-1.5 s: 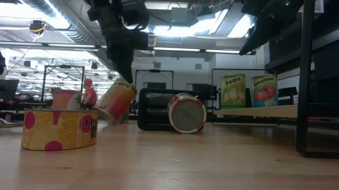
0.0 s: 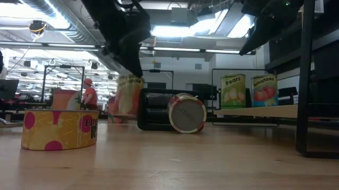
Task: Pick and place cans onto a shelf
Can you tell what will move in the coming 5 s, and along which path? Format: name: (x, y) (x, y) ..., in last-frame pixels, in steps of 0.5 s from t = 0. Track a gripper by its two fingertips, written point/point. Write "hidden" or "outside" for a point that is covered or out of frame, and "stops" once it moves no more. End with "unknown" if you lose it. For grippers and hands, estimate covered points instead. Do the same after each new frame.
red and yellow pineapple can: (129, 97) (128, 101) (128, 104) (128, 105) (128, 105) (128, 105) (128, 105) (129, 105) (127, 105) (133, 88) (169, 45)
robot's left gripper: (140, 76)/(140, 76) (138, 82)/(138, 82) (139, 81)/(141, 81) (146, 61)/(147, 61) (121, 26)/(121, 25) (114, 26)/(114, 25) (111, 28)/(111, 27) stops
robot's right gripper: (243, 52)/(240, 55) (243, 52)/(240, 55) (243, 52)/(240, 55) (227, 34)/(224, 39) (180, 34)/(178, 37) (133, 47)/(132, 51) (120, 77)/(120, 79) (122, 85)/(123, 86) (123, 86)/(123, 86) (126, 74)/(126, 74) (166, 7)/(166, 7)

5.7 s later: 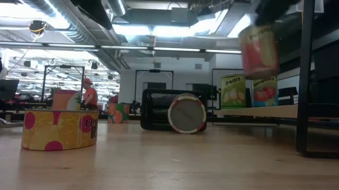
red and yellow pineapple can: (260, 51) (279, 79) (282, 85) stops
robot's left gripper: (111, 28)/(111, 27) (111, 28)/(112, 27) (111, 28)/(112, 27) (111, 28)/(112, 27) (111, 28)/(112, 27) (106, 26)/(105, 23) outside outside stops
robot's right gripper: (257, 25)/(257, 25) (278, 57)/(278, 57) (281, 66)/(281, 66) (282, 66)/(281, 66) (283, 65)/(279, 67) (268, 20)/(264, 25) outside/(252, 6) (246, 13)/(241, 18) (244, 17)/(240, 22) stops

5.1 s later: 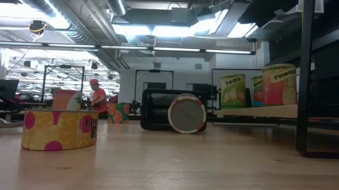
green oranges can: hidden hidden hidden hidden hidden hidden (142, 28) (155, 79) (159, 100) stops
robot's left gripper: outside outside outside outside outside outside outside (154, 57)/(154, 57) (160, 62)/(159, 61) (167, 52)/(164, 50) outside
robot's right gripper: (244, 17)/(240, 22) (244, 17)/(240, 22) (244, 17)/(240, 22) (244, 17)/(240, 22) (246, 7)/(242, 13) outside/(244, 5) outside/(244, 5) outside/(242, 6) outside/(242, 6) outside outside

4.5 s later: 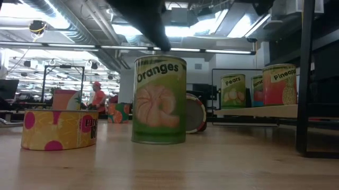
green oranges can: (159, 100) (159, 100) (159, 100) (159, 100) (159, 100) (159, 99) (160, 100) (177, 51) (220, 23) (245, 64) (246, 81)
robot's left gripper: (167, 52)/(164, 50) outside outside (92, 8)/(88, 4) (93, 10)/(89, 5) (93, 8)/(89, 3) stops
robot's right gripper: outside outside outside (144, 10)/(140, 17) (166, 50)/(160, 54) (165, 64)/(160, 66) (165, 64)/(164, 64) (181, 14)/(181, 14) outside (250, 41)/(250, 41) (246, 62)/(246, 62)

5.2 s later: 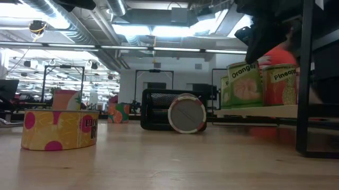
pink and white cartoon fruit can: (66, 108) (66, 108) (66, 108) (66, 108) (66, 108) (66, 108) (66, 108) (66, 108) (66, 108) (69, 108) (74, 103)
robot's left gripper: (94, 6)/(89, 1) (94, 6)/(90, 1) (94, 6)/(90, 1) (94, 4)/outside (101, 9)/(98, 4) (116, 53)/(117, 52) (85, 80)/(87, 81) (83, 82)/(85, 83) (74, 90)/(77, 91) (71, 97)/(73, 98) (77, 94)/(77, 94)
robot's right gripper: (248, 64)/(247, 64) (250, 65)/(249, 65) (251, 65)/(250, 66) (254, 66)/(248, 67) (250, 55)/(242, 57) (225, 19)/(219, 23) stops

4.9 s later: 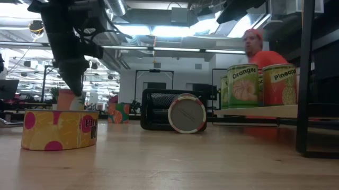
pink and white cartoon fruit can: (70, 108) (92, 70) (123, 7) (123, 2) (117, 7) (128, 73) (135, 103) (135, 106) stops
robot's left gripper: (76, 96)/(76, 97) (93, 57)/(93, 57) outside outside outside (122, 51)/(120, 51) (130, 79)/(123, 78) (135, 68)/(126, 67) outside outside outside
robot's right gripper: (223, 17)/(218, 23) outside/(208, 6) outside outside outside outside/(156, 7) (169, 2)/(160, 13) (169, 3)/(160, 13) outside (157, 20)/(146, 25) (153, 63)/(142, 65)

